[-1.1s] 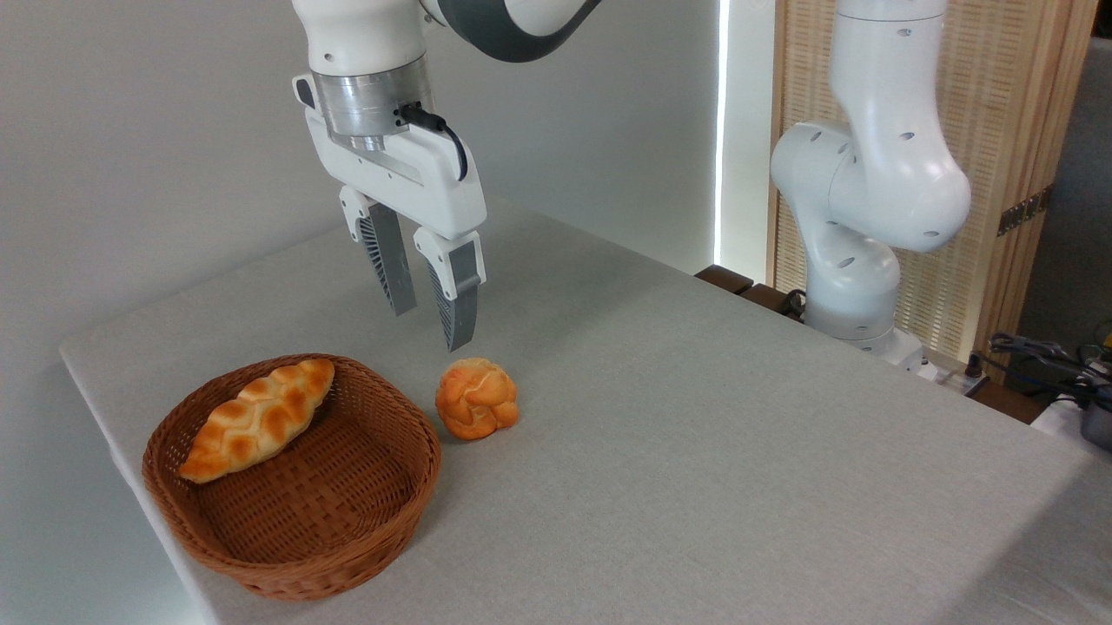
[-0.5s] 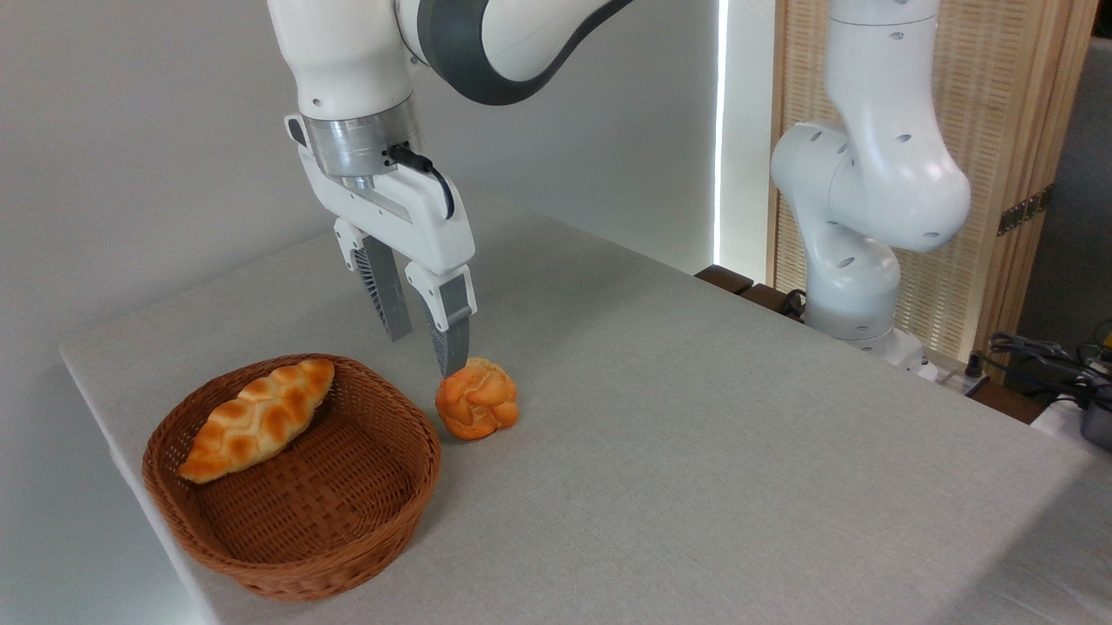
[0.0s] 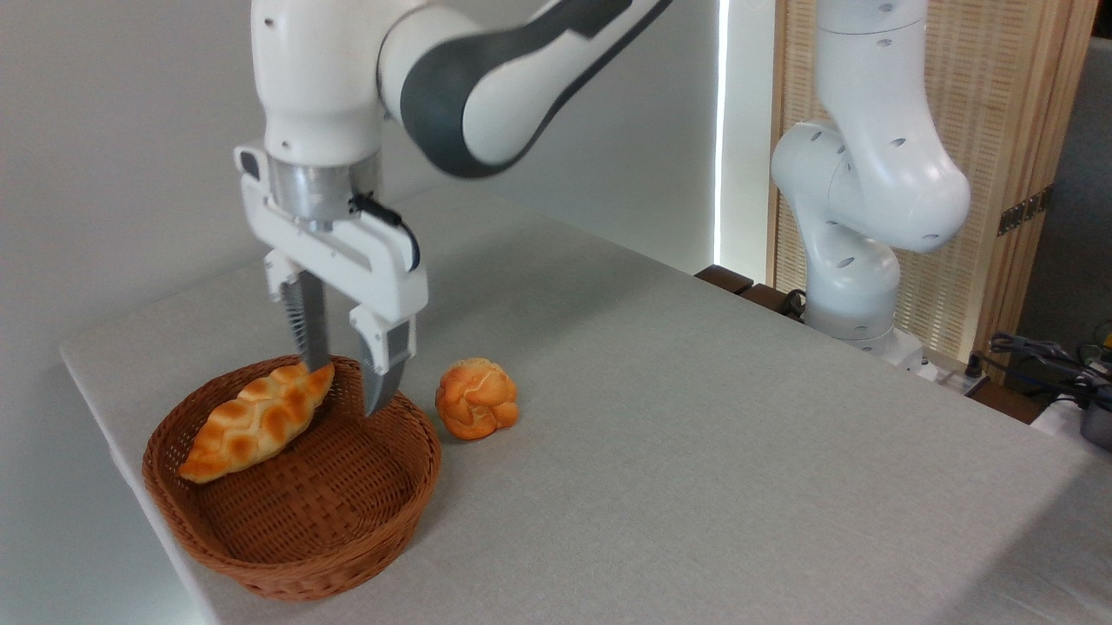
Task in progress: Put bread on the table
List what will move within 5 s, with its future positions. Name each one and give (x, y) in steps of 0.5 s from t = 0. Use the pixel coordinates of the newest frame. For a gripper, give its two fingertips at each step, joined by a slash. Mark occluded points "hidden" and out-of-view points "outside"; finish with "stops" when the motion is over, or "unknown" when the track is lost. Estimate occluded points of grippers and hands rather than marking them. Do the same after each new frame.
long braided bread: (257, 420) (257, 420) (255, 422) (253, 424) (254, 426) (254, 427) (247, 427) (311, 385) (394, 332) (428, 340) (462, 349)
robot gripper: (316, 371)/(372, 415) (252, 398)/(318, 441) (226, 403)/(293, 445) (224, 409)/(289, 450) (228, 414)/(290, 456) (232, 413)/(290, 454) (234, 410)/(278, 442) (299, 368)/(336, 397) (379, 316)/(414, 344) (384, 308)/(423, 339) (389, 300)/(432, 334)

